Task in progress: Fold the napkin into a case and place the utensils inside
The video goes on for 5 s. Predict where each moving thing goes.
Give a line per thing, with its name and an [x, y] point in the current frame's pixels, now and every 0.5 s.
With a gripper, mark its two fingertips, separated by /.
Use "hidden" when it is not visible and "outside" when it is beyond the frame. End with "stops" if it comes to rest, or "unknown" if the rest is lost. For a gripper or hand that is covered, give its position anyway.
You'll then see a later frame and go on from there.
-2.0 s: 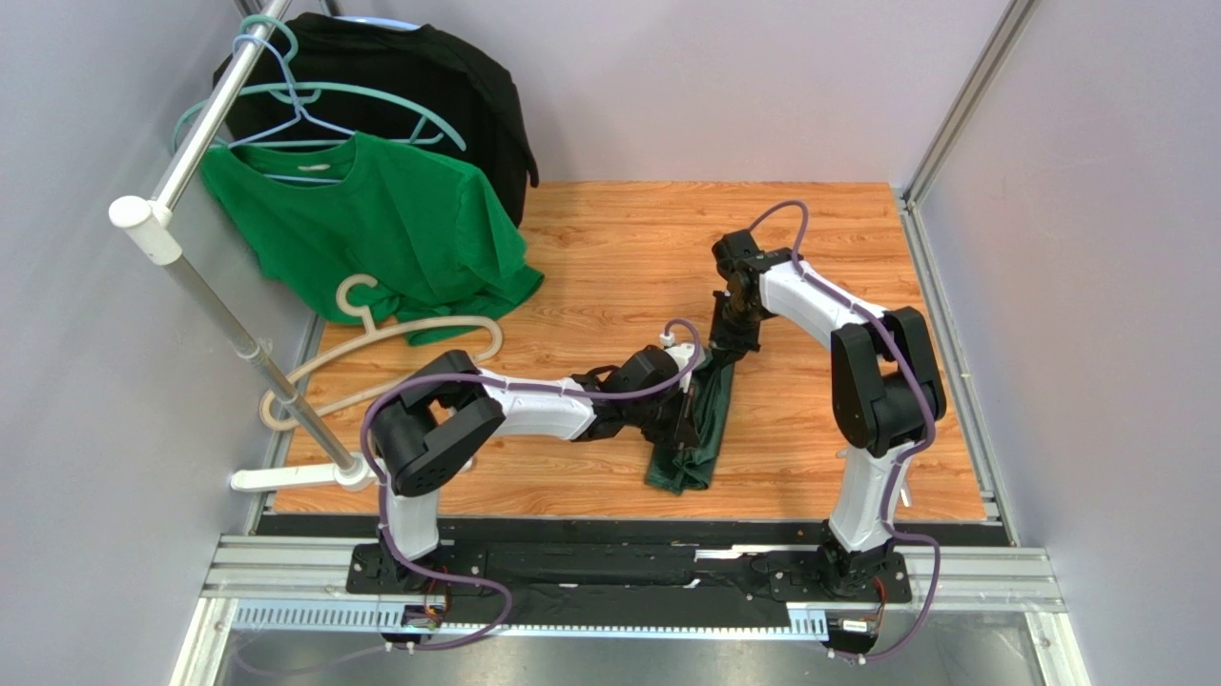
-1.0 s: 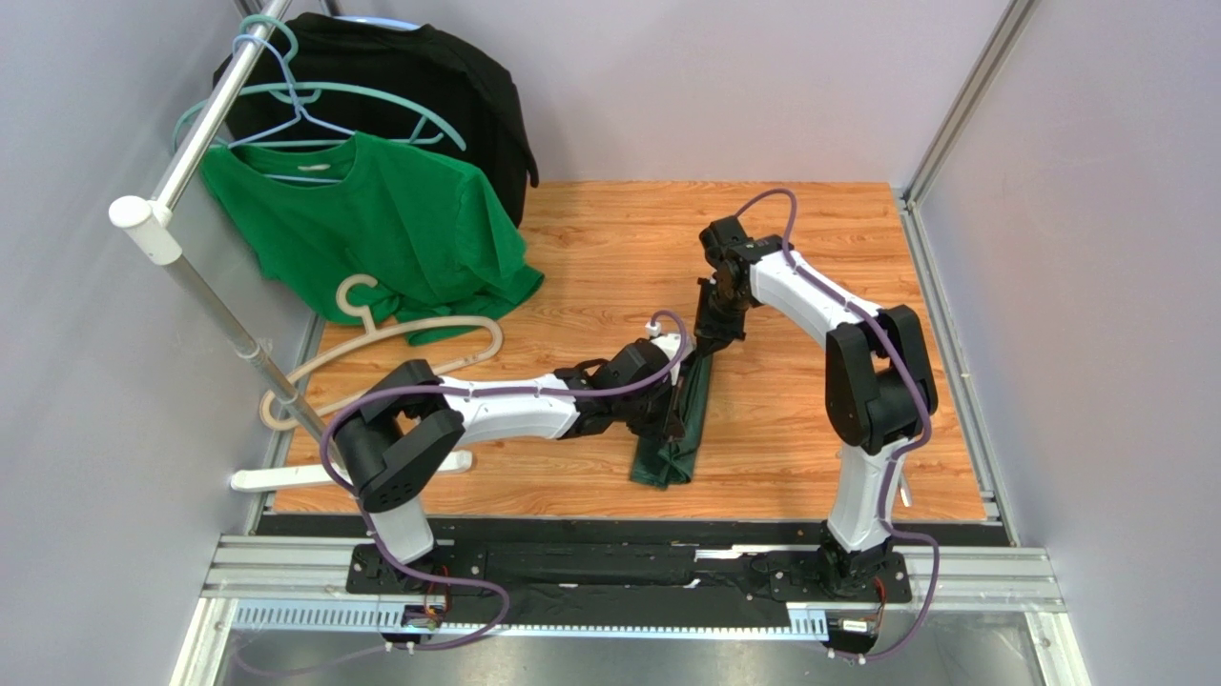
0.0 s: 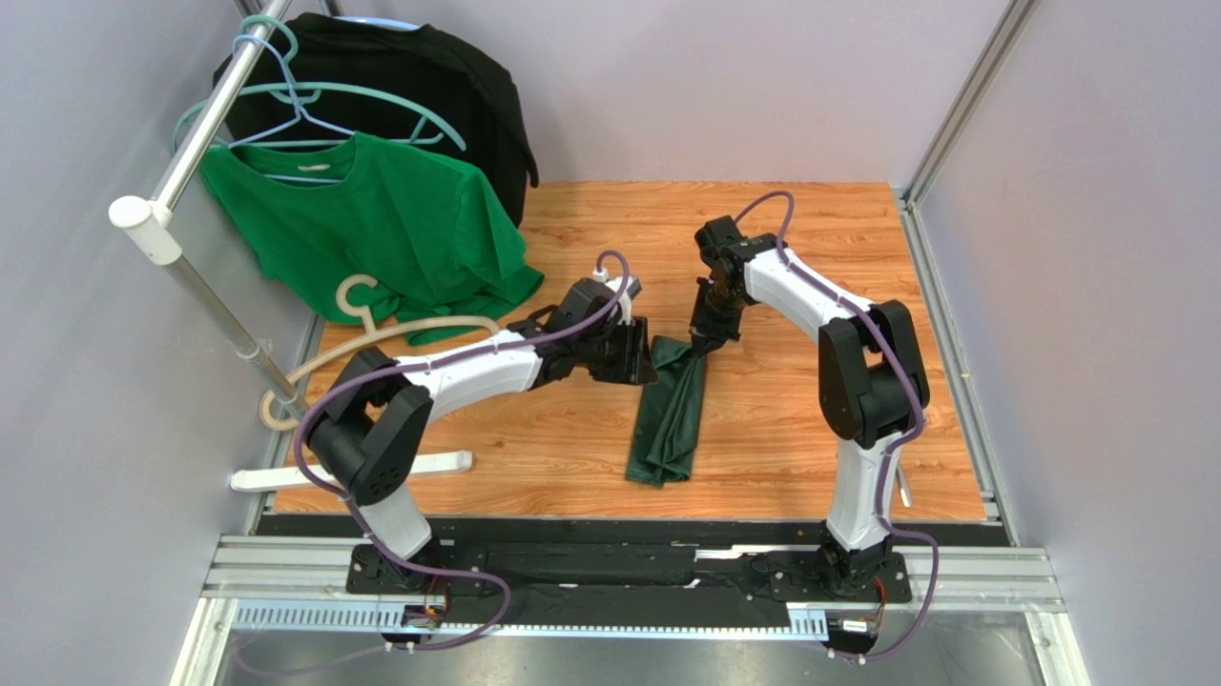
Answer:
robot's left gripper: [637, 377]/[657, 379] [644, 388]/[648, 388] [659, 391]/[659, 391] [666, 393]/[666, 393] [641, 401]/[662, 401] [625, 367]/[636, 365] [627, 364]/[637, 363] [631, 361]/[637, 360] [643, 356]/[643, 356] [658, 368]/[665, 370] [650, 369]/[663, 374]
robot's right gripper: [696, 354]/[696, 354] [692, 352]/[692, 352] [685, 354]/[685, 354] [672, 360]/[672, 360] [660, 366]/[661, 366] [657, 361]/[668, 365] [657, 357]/[668, 359] [661, 358]/[661, 358] [667, 357]/[667, 357] [670, 360]/[670, 360] [669, 367]/[669, 367]

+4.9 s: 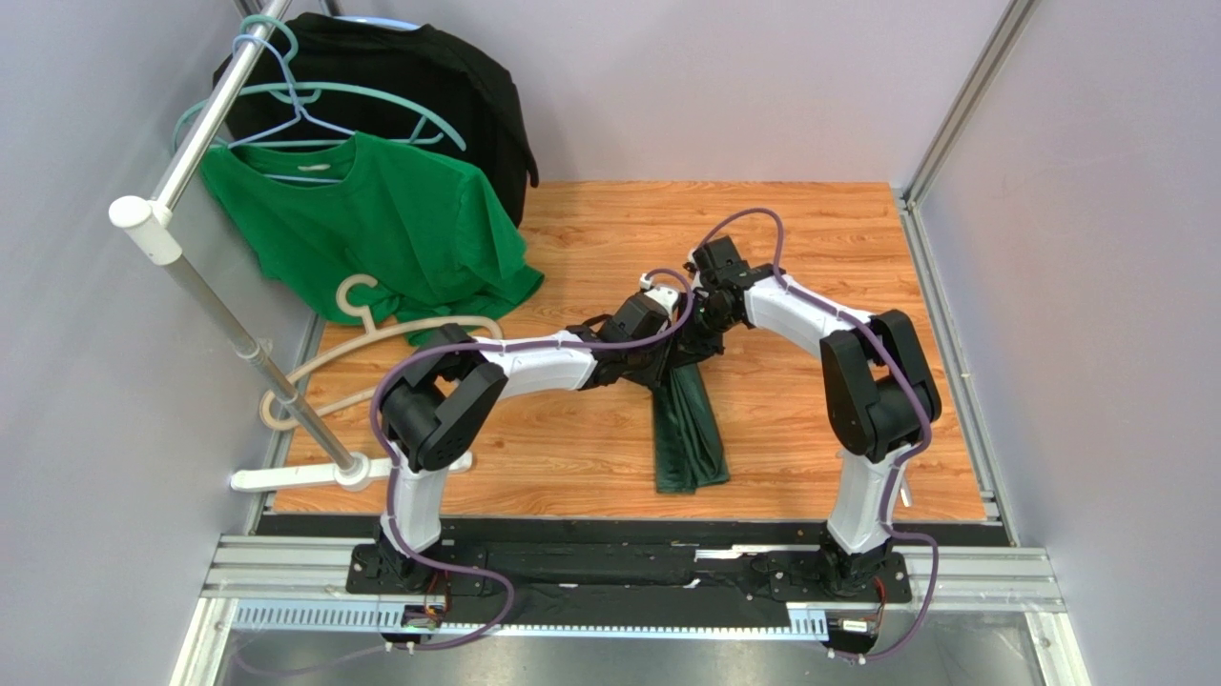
robot's left gripper: [650, 369]/[663, 373] [660, 367]/[660, 367] [661, 365]/[661, 365] [661, 363]/[661, 363] [662, 364]/[662, 364] [658, 362]/[666, 364] [669, 359]/[677, 361] [664, 362]/[672, 365] [668, 363]/[668, 363] [671, 360]/[671, 360] [677, 358]/[677, 358]
robot's right gripper: [669, 365]/[669, 365] [677, 369]/[677, 369] [679, 378]/[679, 378] [678, 381]/[678, 381] [682, 387]/[682, 387] [690, 386]/[690, 386] [689, 384]/[689, 384] [688, 385]/[688, 385] [686, 385]/[686, 385] [683, 388]/[683, 388] [674, 385]/[674, 385]

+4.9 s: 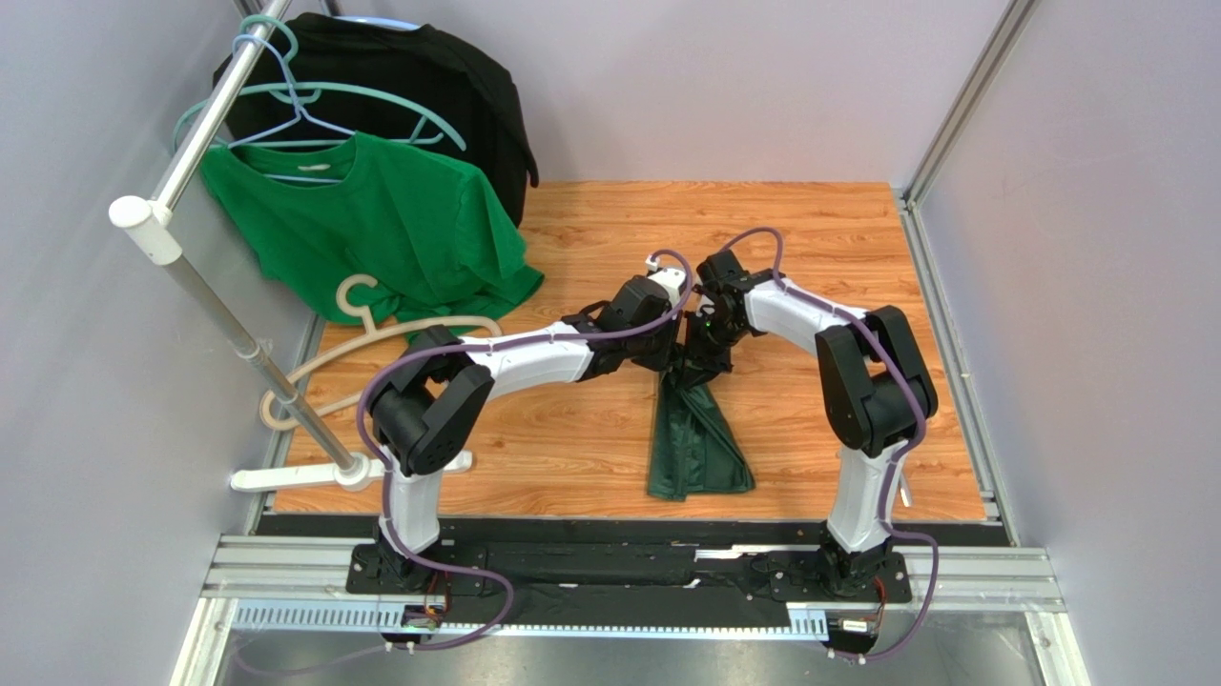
dark green napkin: [696, 434] [662, 429] [654, 416] [646, 403] [639, 391] [633, 385] [633, 385] [637, 387] [644, 394] [659, 409] [669, 417]
robot's left gripper: [676, 357]/[676, 357] [667, 360]/[667, 360] [666, 355]/[666, 355] [663, 353]/[663, 353] [640, 352]/[677, 363] [619, 363]/[660, 379] [626, 361]/[655, 374] [636, 366]/[646, 370] [647, 378]/[647, 378] [661, 395]/[661, 395] [670, 404]/[670, 404]
robot's right gripper: [678, 388]/[678, 388] [661, 378]/[661, 378] [660, 360]/[660, 360] [658, 349]/[658, 349] [656, 341]/[656, 341] [655, 335]/[655, 335] [654, 334]/[655, 336] [649, 330]/[664, 347] [664, 343]/[690, 357] [675, 371]/[698, 382] [679, 370]/[702, 378]

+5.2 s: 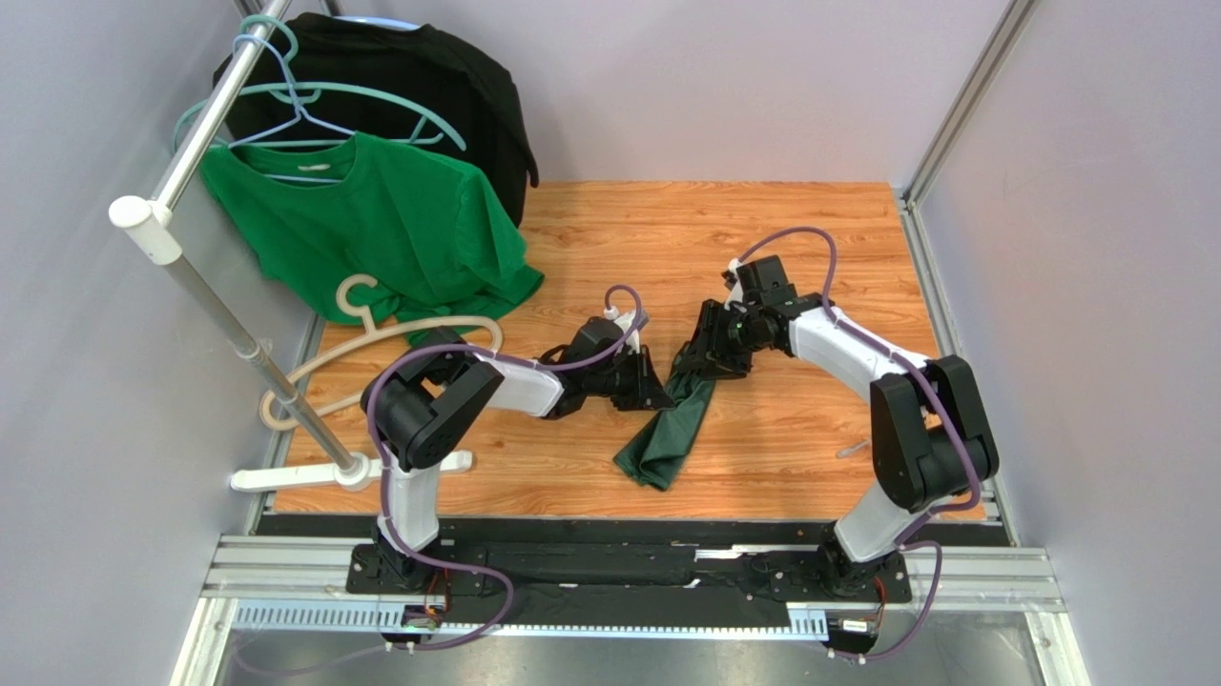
robot's left gripper: [673, 405]/[673, 405] [675, 407]/[675, 407] [657, 399]/[692, 401] [644, 402]/[680, 407] [657, 404]/[657, 404] [658, 405]/[658, 405] [659, 405]/[659, 405] [661, 408]/[661, 408] [664, 406]/[664, 406] [656, 410]/[668, 410] [652, 386]/[659, 387]
robot's right gripper: [679, 369]/[698, 376] [672, 386]/[685, 391] [660, 376]/[672, 383] [658, 377]/[666, 382] [658, 375]/[667, 380] [659, 363]/[671, 370] [646, 353]/[657, 361] [654, 360]/[666, 367] [639, 356]/[650, 364] [665, 358]/[682, 365] [693, 390]/[698, 392]

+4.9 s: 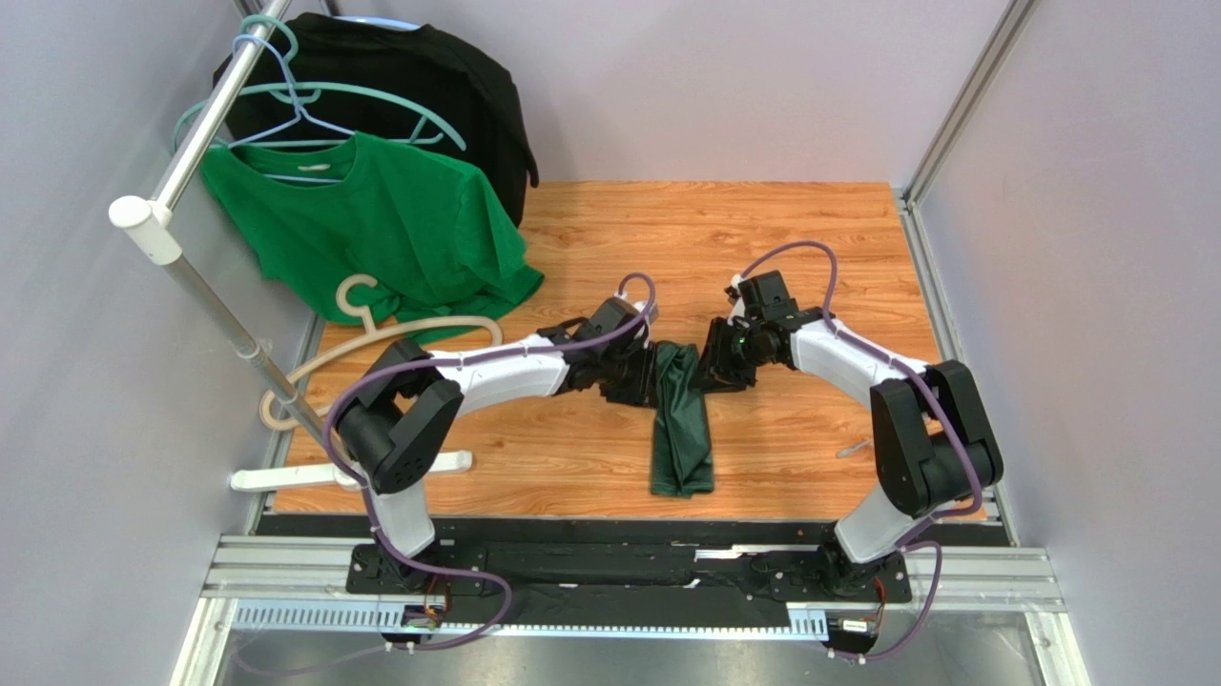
robot's left gripper: [645, 401]/[656, 403] [659, 360]/[669, 364] [661, 362]/[671, 365] [665, 363]/[665, 363] [661, 360]/[661, 360] [660, 362]/[666, 364] [667, 363]/[667, 363] [655, 364]/[665, 367] [646, 393]/[665, 395] [699, 448]/[716, 443] [709, 446]/[727, 437]
robot's right gripper: [690, 386]/[698, 389] [685, 382]/[685, 382] [674, 378]/[674, 378] [670, 375]/[670, 375] [660, 367]/[660, 367] [672, 365]/[672, 365] [668, 360]/[668, 360] [661, 358]/[661, 358] [698, 384]/[704, 386] [737, 429]/[747, 433] [757, 441]/[760, 442]

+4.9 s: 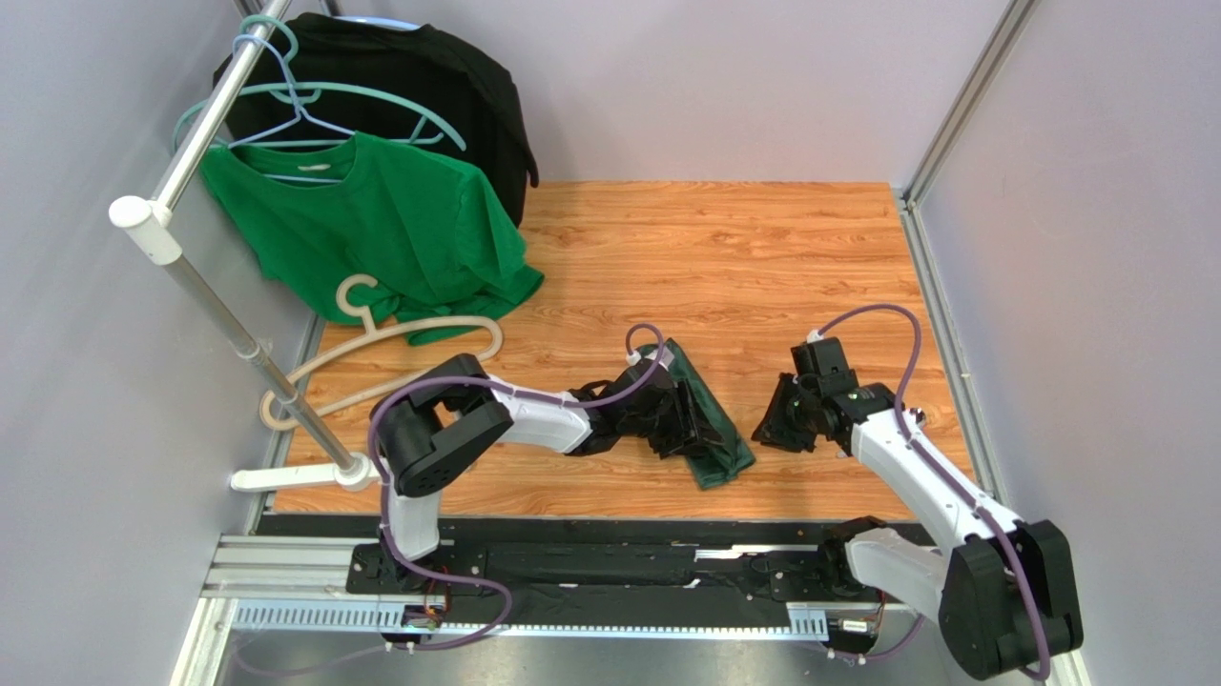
robot's left gripper: [705, 449]/[723, 440] [719, 444]/[719, 444] [718, 443]/[718, 443] [720, 443]/[720, 443] [715, 447]/[715, 447] [709, 448]/[709, 448] [704, 458]/[704, 458] [700, 464]/[700, 464] [700, 464]/[700, 464] [693, 431]/[698, 430] [683, 416]/[683, 416]
robot's right gripper: [754, 437]/[760, 440] [751, 460]/[751, 460] [734, 476]/[734, 476] [713, 481]/[713, 481] [715, 479]/[715, 479] [724, 476]/[724, 476] [725, 478]/[725, 478] [732, 463]/[732, 463] [706, 472]/[706, 472] [709, 476]/[709, 476] [715, 478]/[715, 478]

